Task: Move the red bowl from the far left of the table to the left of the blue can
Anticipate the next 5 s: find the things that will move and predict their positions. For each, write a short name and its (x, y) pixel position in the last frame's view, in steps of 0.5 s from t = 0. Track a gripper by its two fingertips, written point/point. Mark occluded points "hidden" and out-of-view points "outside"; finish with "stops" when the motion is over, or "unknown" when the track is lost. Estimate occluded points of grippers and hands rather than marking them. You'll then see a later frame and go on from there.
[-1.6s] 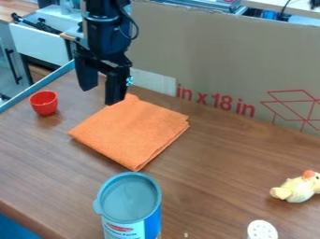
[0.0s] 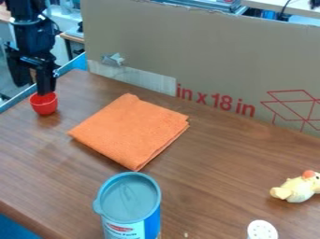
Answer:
red bowl: (44, 103) (44, 103) (44, 103) (42, 104) (41, 105) (39, 105) (39, 96) (40, 94) (44, 132) (33, 158) (32, 177)
black robot gripper: (21, 85)/(45, 94) (29, 98)/(51, 106) (31, 99)/(54, 106) (34, 101)/(56, 108) (38, 103)/(53, 109) (43, 106)/(50, 110) (45, 98)/(51, 101) (47, 97)/(54, 100) (50, 135)/(57, 138) (37, 161)/(44, 165) (36, 184)/(42, 188)

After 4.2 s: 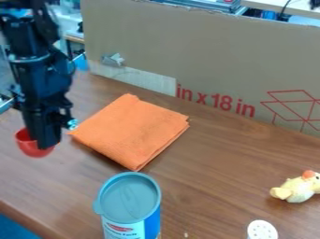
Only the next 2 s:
red bowl: (35, 142) (32, 168) (33, 182) (32, 180) (31, 179)
black robot gripper: (40, 144)/(47, 148) (35, 173)/(42, 176) (37, 189)/(42, 193) (30, 159)/(47, 173) (26, 140)/(50, 162)

